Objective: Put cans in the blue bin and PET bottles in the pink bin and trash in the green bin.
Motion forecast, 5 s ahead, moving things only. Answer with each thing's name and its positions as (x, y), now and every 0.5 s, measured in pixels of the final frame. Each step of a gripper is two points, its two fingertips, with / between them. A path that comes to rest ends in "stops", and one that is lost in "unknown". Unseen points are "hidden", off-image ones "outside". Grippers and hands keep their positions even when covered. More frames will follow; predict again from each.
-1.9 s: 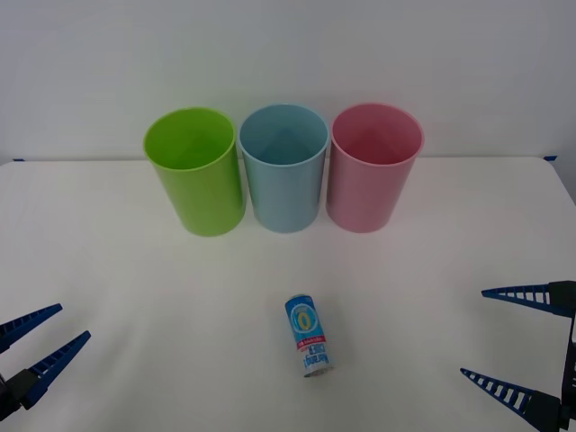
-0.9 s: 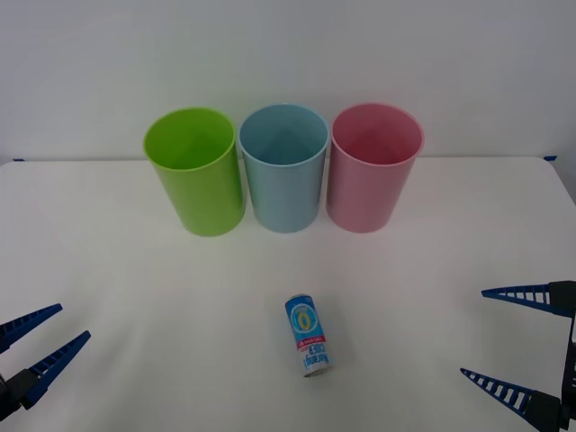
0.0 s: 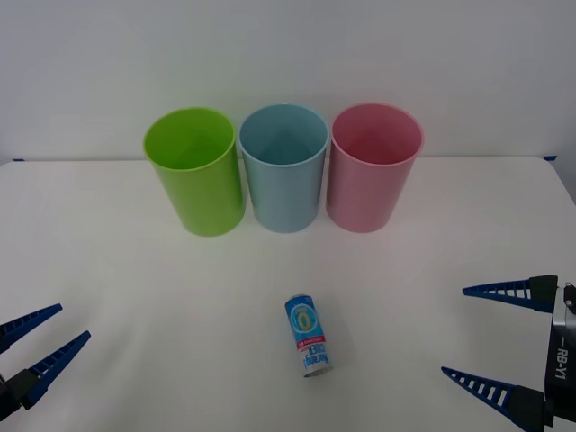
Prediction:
blue and white drink can: (309, 336) (309, 336) (309, 336) (309, 336) (309, 336) (309, 336) (309, 336) (309, 336) (309, 336) (317, 334) (325, 328)
robot's right gripper: (448, 368)/(467, 295) (404, 364)/(427, 298) (368, 352)/(397, 296) (341, 352)/(376, 304) (326, 347)/(366, 305) (307, 350)/(349, 316) (292, 347)/(335, 318) (284, 343)/(328, 316) (284, 339)/(326, 313) (295, 329)/(312, 318) (303, 323)/(307, 321)

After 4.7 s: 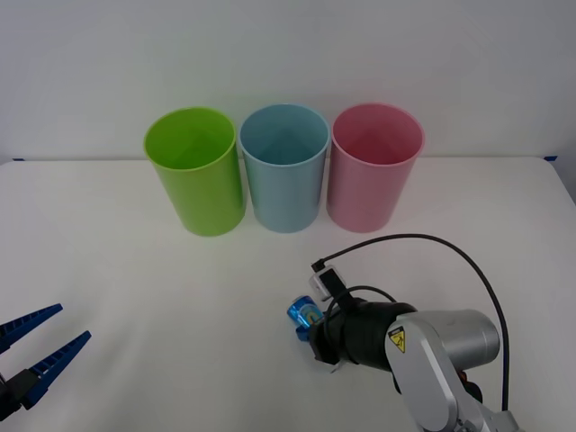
blue and white drink can: (320, 334) (329, 323) (339, 312) (356, 268) (351, 188) (334, 97) (297, 58) (274, 69) (276, 91) (279, 106) (290, 163)
robot's right gripper: (303, 325)/(308, 321) (310, 321)/(314, 318) (319, 302)/(323, 299) (334, 259)/(337, 255) (356, 164)/(359, 160) (321, 76)/(325, 74) (284, 43)/(289, 41) (262, 55)/(267, 53) (266, 80)/(270, 78) (260, 87)/(275, 79) (244, 94)/(291, 69)

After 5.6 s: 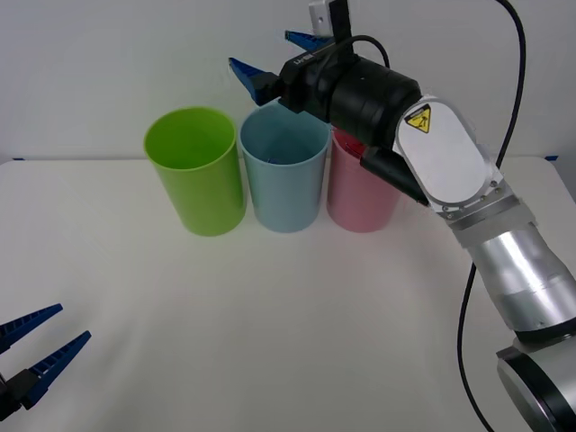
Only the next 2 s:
robot's right gripper: (233, 59)/(284, 36) (276, 86)/(325, 54) (339, 196)/(380, 146) (390, 286)/(422, 228) (426, 335)/(449, 275)

